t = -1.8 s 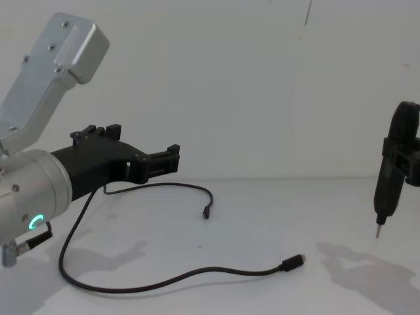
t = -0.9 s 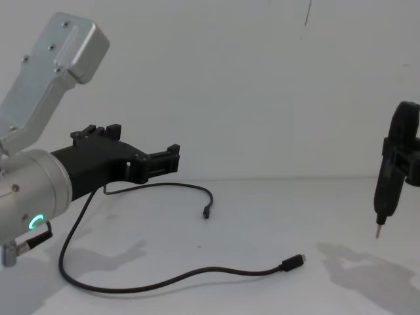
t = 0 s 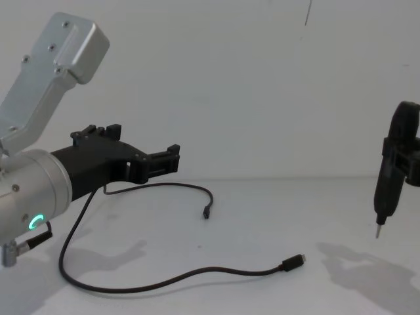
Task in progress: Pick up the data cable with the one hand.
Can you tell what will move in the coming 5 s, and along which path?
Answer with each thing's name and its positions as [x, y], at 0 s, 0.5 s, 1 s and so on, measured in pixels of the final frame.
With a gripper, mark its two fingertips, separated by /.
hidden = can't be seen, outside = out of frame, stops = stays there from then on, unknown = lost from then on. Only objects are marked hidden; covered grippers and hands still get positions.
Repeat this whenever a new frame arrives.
black data cable: [164, 244] [164, 244] [164, 244] [164, 244] [164, 244] [164, 244] [164, 244] [164, 244] [160, 242] [155, 238] [152, 236]
robot's left gripper: [123, 124]/[178, 146] [131, 129]/[181, 157] [142, 145]/[183, 179] [154, 171]/[187, 206] [164, 188]/[199, 224] [175, 209]/[209, 248] [182, 222]/[216, 263] [184, 227]/[218, 268] [189, 233]/[215, 264] [195, 242]/[205, 254] [197, 246]/[199, 248]

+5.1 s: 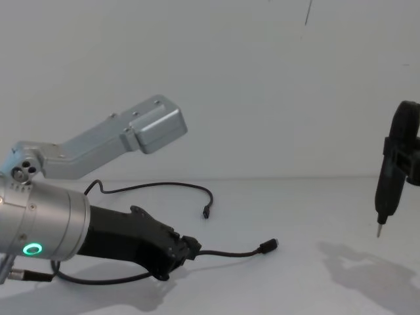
black data cable: [152, 236] [156, 224] [162, 197] [165, 182] [164, 179] stops
black voltage tester pen: [396, 163] [407, 126] [410, 66] [395, 48] [371, 44] [346, 40] [335, 41] [332, 49] [333, 51] stops
robot's left gripper: [198, 243]/[199, 245] [200, 216]/[202, 219] [194, 177]/[196, 179] [185, 147]/[187, 150] [182, 139]/[184, 142] [181, 136]/[183, 139] stops
robot's right gripper: [391, 145]/[408, 143] [405, 107]/outside [418, 36]/outside [402, 17]/[418, 19] [378, 20]/[394, 23] [353, 5]/[368, 9] [342, 7]/[356, 12] [338, 20]/[352, 25] [341, 23]/[354, 28] [341, 27]/[354, 32] [338, 27]/[352, 32]

